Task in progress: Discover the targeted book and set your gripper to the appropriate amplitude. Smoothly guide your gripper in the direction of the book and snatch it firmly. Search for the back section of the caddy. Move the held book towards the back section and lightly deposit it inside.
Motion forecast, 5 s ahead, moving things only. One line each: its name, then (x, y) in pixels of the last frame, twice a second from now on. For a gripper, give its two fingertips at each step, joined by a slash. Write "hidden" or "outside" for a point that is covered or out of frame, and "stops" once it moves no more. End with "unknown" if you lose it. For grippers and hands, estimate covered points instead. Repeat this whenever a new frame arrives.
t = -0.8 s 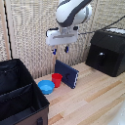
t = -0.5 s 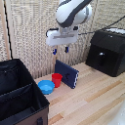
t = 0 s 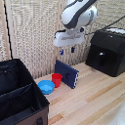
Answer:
dark blue book: (66, 74) (66, 74) (66, 74) (66, 74) (66, 74) (66, 74) (65, 72) (65, 61) (67, 52) (70, 42) (73, 34)
gripper: (72, 52)/(63, 54) (72, 55)/(63, 57) (73, 61)/(64, 62) (70, 64)/(61, 66) (70, 69)/(61, 72) (71, 70)/(65, 71) (67, 69)/(65, 70) (66, 59)/(64, 59) (69, 48)/(66, 48) (72, 39)/(70, 38) (76, 30)/(73, 29)

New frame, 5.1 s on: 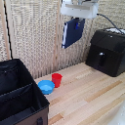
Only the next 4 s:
dark blue book: (73, 32) (68, 32) (57, 37) (48, 32) (39, 22) (26, 24) (13, 38) (4, 55) (1, 65)
gripper: (76, 29)/(73, 28) (70, 29)/(67, 28) (59, 35)/(56, 34) (50, 30)/(47, 29) (41, 16)/(39, 15) (28, 19)/(26, 18) (14, 32)/(11, 30) (3, 51)/(1, 49) (0, 64)/outside

